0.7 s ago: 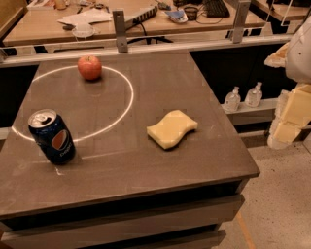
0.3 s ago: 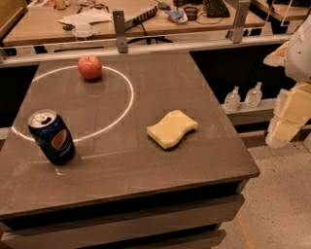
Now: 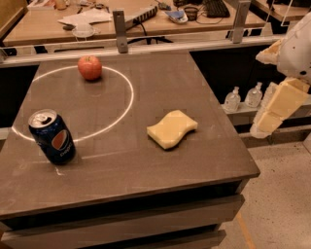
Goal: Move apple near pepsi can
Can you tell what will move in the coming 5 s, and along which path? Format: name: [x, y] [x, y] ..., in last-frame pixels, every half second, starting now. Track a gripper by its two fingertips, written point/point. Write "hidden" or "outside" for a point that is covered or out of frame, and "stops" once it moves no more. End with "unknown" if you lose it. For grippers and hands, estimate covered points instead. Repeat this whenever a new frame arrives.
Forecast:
robot gripper: [256, 134]/[258, 57] [224, 112]/[246, 52] [211, 100]/[242, 46] [201, 90]/[235, 38] [179, 77]/[214, 31] [151, 68]/[188, 27] [127, 67]/[162, 30] [111, 67]/[143, 33] [98, 68]/[128, 34] [87, 73]/[114, 43] [76, 76]/[101, 53]

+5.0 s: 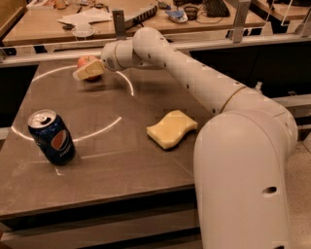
red apple: [90, 68] [96, 63] [102, 57] [105, 59] [105, 74] [104, 85] [106, 96] [102, 115] [97, 127] [93, 133] [90, 137]
robot gripper: [76, 76]/[101, 53] [83, 70]/[101, 50] [90, 63]/[102, 47] [94, 64]/[103, 49] [94, 81]/[103, 63] [93, 93]/[103, 73] [95, 104]/[105, 83] [90, 123]/[101, 101] [84, 136]/[96, 112] [78, 146]/[96, 114] [76, 160]/[105, 106]

